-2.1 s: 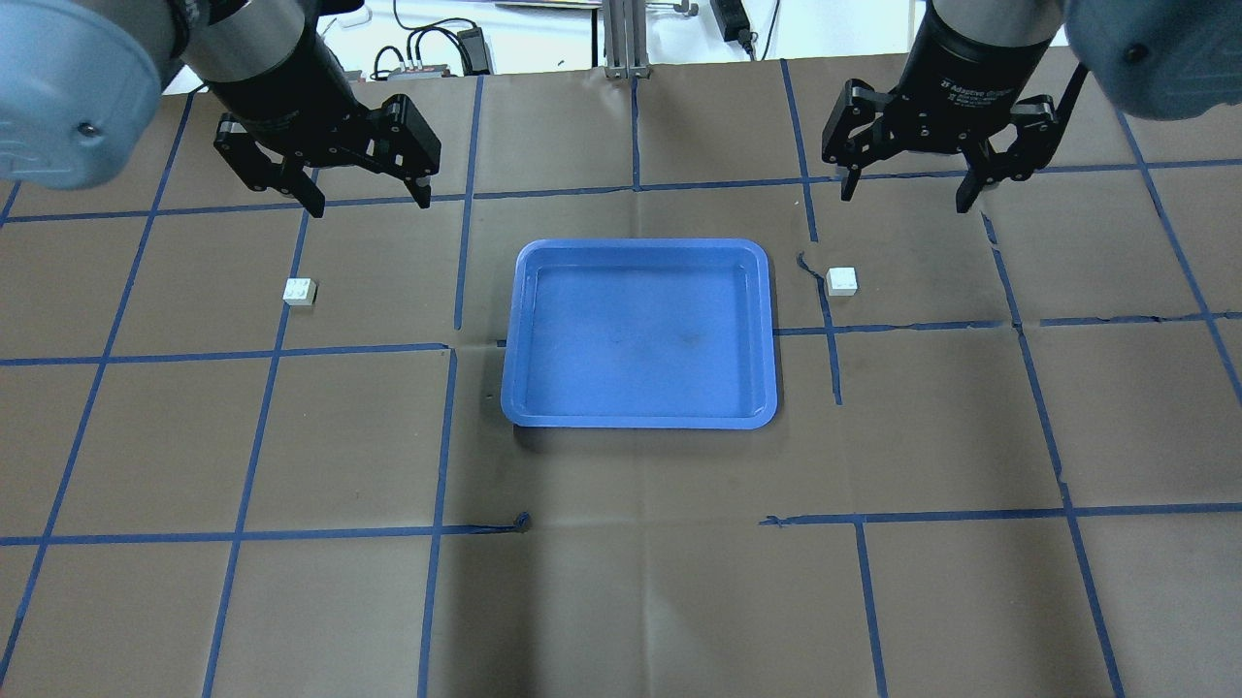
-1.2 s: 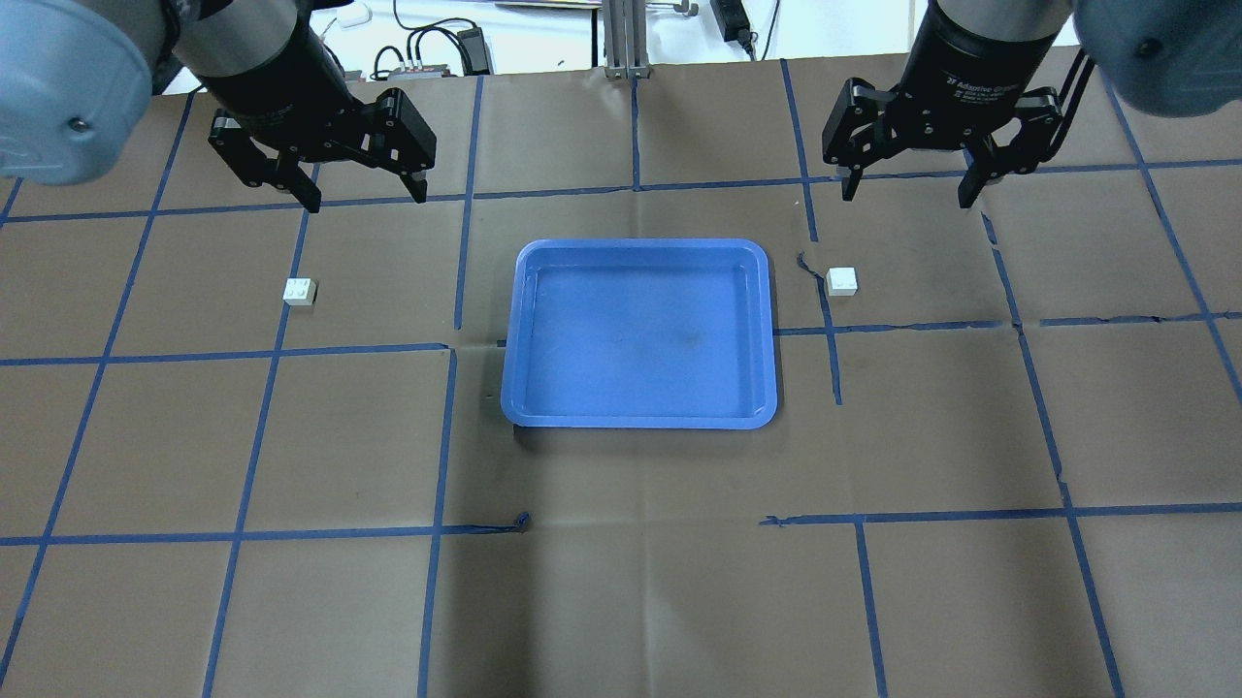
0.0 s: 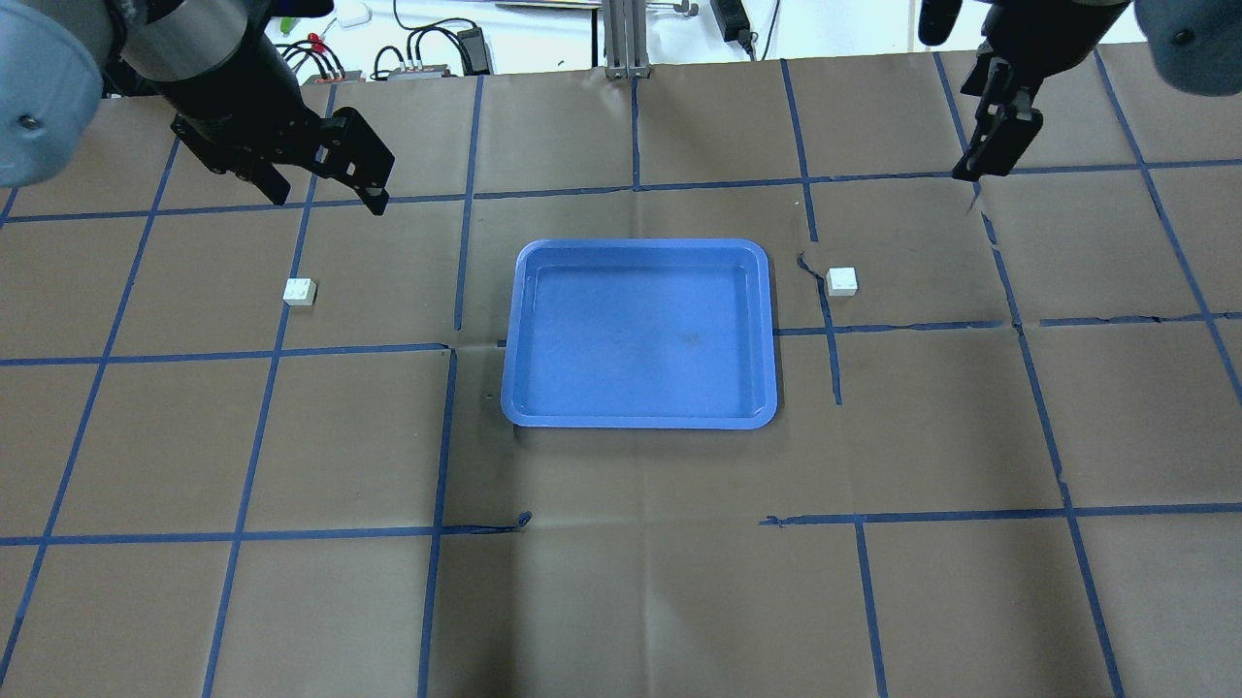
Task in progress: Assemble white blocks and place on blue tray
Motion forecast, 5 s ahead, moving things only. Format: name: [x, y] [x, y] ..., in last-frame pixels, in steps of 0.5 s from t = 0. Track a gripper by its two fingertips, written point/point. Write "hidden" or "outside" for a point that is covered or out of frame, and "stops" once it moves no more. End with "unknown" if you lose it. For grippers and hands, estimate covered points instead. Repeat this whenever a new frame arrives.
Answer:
white block: [299, 293] [299, 293] [299, 293] [299, 293] [299, 293] [299, 293] [299, 293] [300, 293] [300, 288] [314, 270] [424, 263]
robot's left gripper: [290, 198]/[379, 207] [250, 187]/[319, 223] [198, 193]/[235, 246] [225, 191]/[233, 251] [258, 202]/[252, 261] [274, 236]/[266, 291] [294, 253]/[286, 306] [306, 266]/[298, 316] [306, 279]/[302, 302] [313, 264]/[310, 285] [436, 244]/[432, 266]
robot's right gripper: [959, 176]/[967, 98] [965, 183]/[945, 110] [937, 206]/[910, 141] [896, 224]/[873, 165] [857, 266]/[840, 209] [853, 295]/[841, 238] [848, 306]/[836, 249] [848, 313]/[836, 257] [846, 312]/[836, 266] [847, 309]/[839, 274] [850, 289]/[845, 267]

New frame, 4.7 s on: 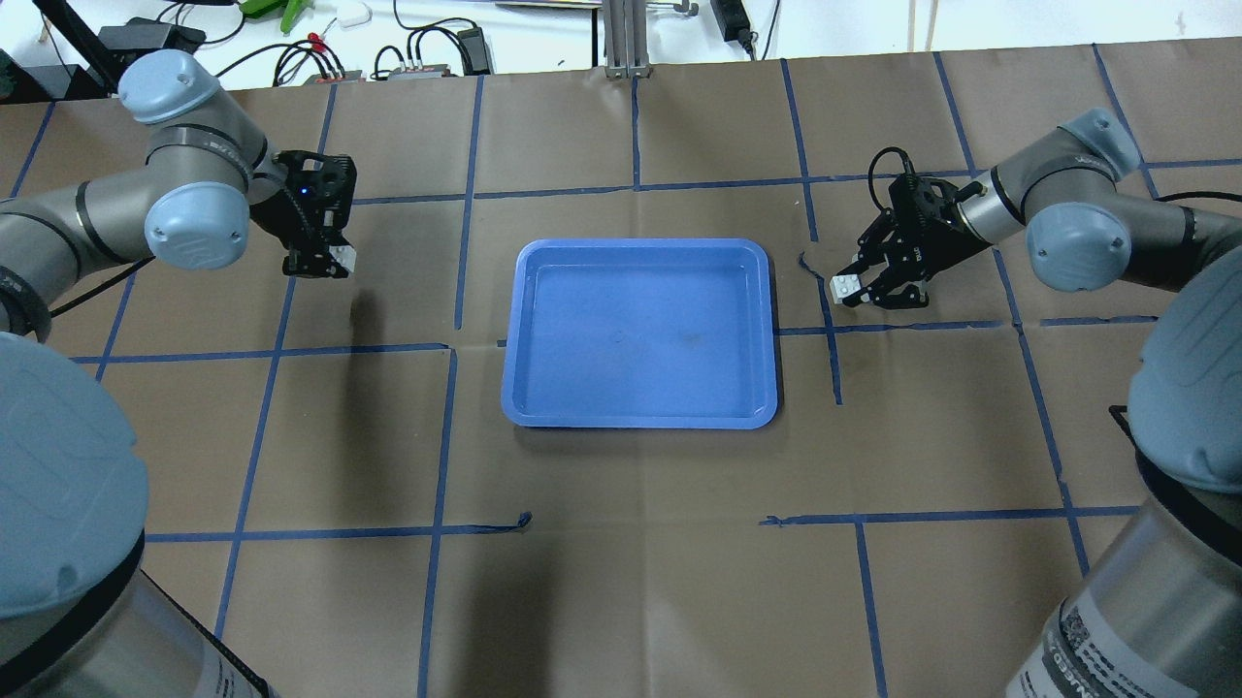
white block: [340, 258] [478, 266] [575, 299] [613, 326] [621, 337] [625, 345] stops
white block: [846, 287] [857, 255] [865, 231] [862, 233] [855, 244] [849, 247] [827, 261] [774, 288] [709, 313] [671, 329] [661, 339]
robot's left gripper: [350, 253]/[346, 274] [488, 250]/[484, 272] [589, 294]/[589, 317] [616, 320]/[616, 343] [623, 324]/[625, 346] [625, 323]/[628, 356] [616, 297]/[624, 351] [561, 284]/[573, 343] [478, 274]/[512, 334] [399, 247]/[475, 288] [337, 234]/[430, 246]
robot's right gripper: [845, 302]/[840, 280] [855, 272]/[851, 249] [866, 239]/[864, 215] [859, 251]/[856, 227] [852, 261]/[850, 237] [848, 263]/[846, 239] [829, 275]/[826, 251] [776, 305]/[773, 280] [705, 331]/[704, 305] [664, 344]/[665, 319] [659, 355]/[660, 331]

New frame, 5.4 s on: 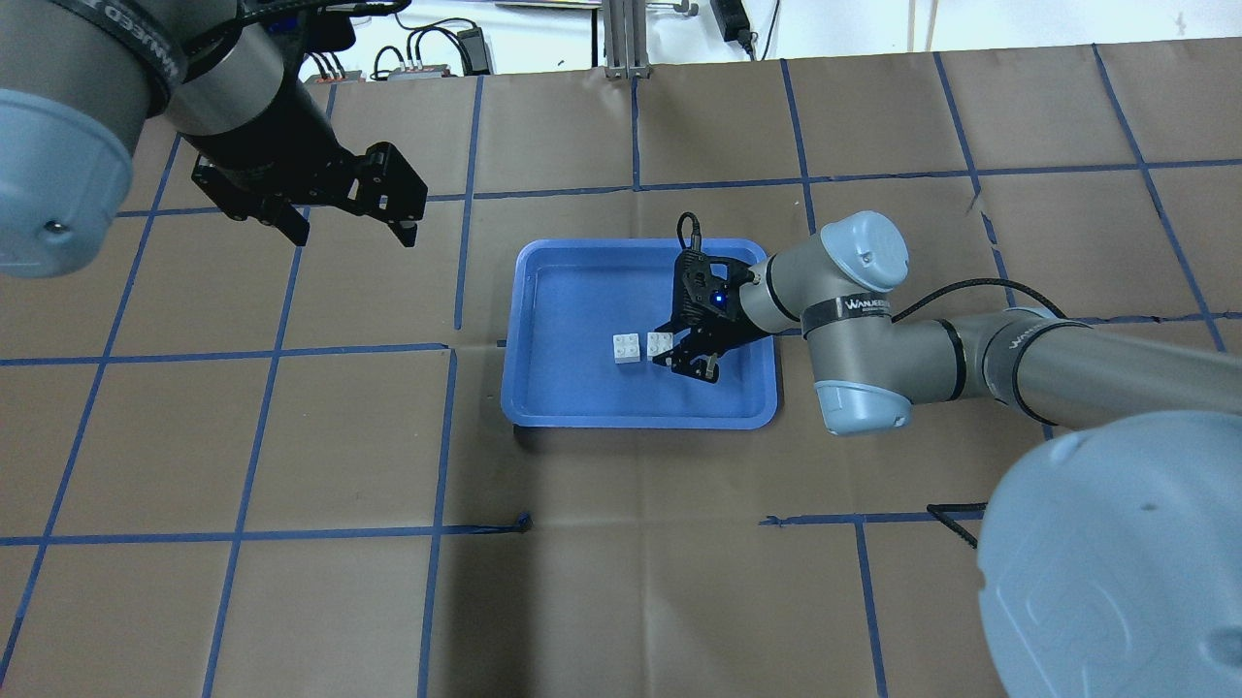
robot's right gripper: [657, 359]/[659, 335] [649, 357]/[652, 333] [650, 359]/[652, 335] [649, 361]/[651, 337] [644, 365]/[646, 341] [644, 365]/[646, 341] [643, 364]/[645, 340] [643, 363]/[645, 339] [643, 370]/[647, 332] [645, 370]/[650, 323] [649, 359]/[658, 298]

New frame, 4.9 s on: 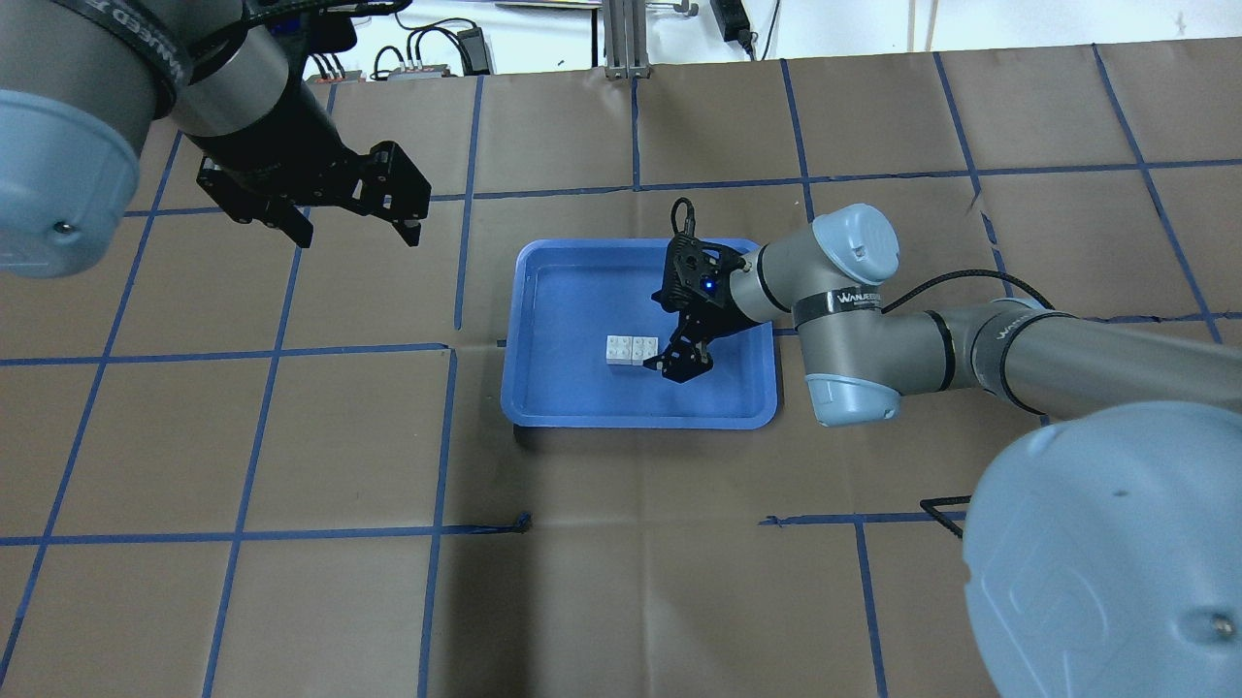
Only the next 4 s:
robot's right gripper: [649, 363]/[657, 302] [655, 354]/[665, 293] [675, 339]/[688, 278] [720, 300]/[760, 249] [770, 264]/[841, 236] [814, 228]/[903, 214] [862, 212]/[964, 203] [865, 201]/[971, 195] [859, 201]/[965, 197]

